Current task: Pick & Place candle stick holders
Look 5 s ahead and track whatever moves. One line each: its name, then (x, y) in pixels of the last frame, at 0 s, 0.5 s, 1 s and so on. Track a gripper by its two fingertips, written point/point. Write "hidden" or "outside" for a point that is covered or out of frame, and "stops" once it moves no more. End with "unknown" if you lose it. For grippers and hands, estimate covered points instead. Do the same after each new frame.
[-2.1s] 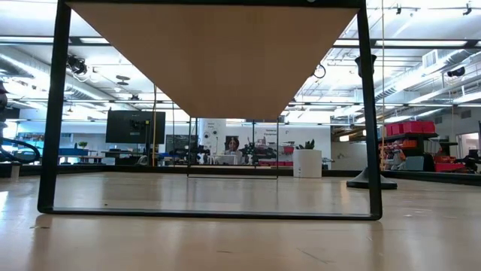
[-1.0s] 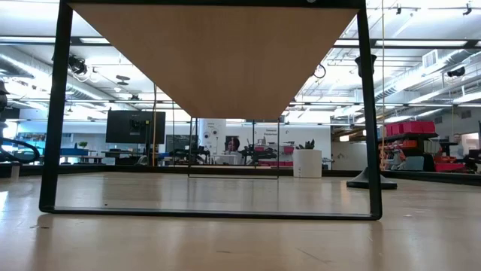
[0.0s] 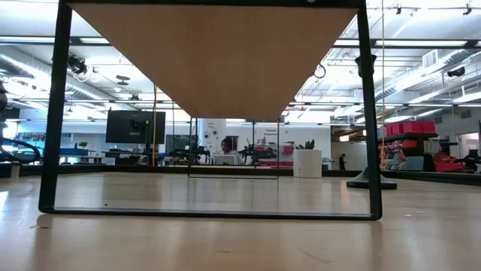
robot's left gripper: (203, 63)/(207, 59) (187, 50)/(191, 39) (141, 22)/(133, 0) outside outside outside outside outside outside outside outside

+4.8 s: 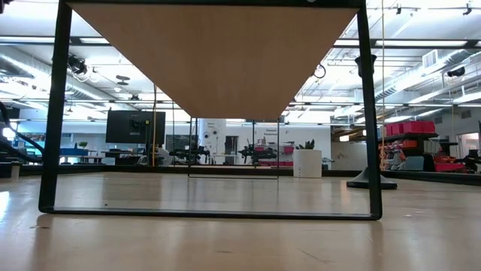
robot's right gripper: (278, 37)/(279, 39) (265, 17)/(266, 20) outside outside outside outside outside outside outside outside outside

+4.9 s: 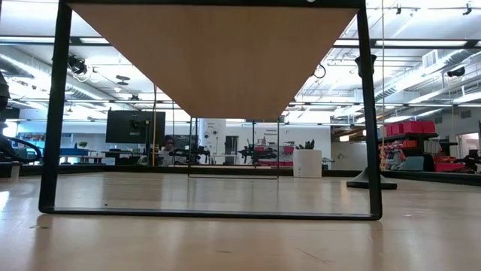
robot's right gripper: outside outside outside (268, 25)/(268, 25) (255, 43)/(255, 43) (253, 56)/(253, 56) (253, 61)/(253, 61) (250, 69)/(250, 70) (253, 58)/(253, 63) (262, 49)/(263, 59) (300, 48)/(301, 59)

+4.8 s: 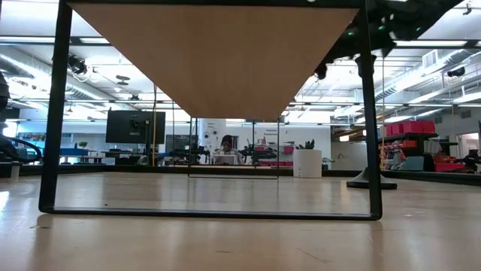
robot's right gripper: (280, 49)/(281, 59) (342, 44)/(339, 56) (374, 51)/(370, 64) (370, 71)/(365, 83) (356, 87)/(353, 98) (354, 93)/(352, 104) (353, 96)/(352, 99) (352, 96)/(351, 96) (342, 0)/(341, 0) outside outside

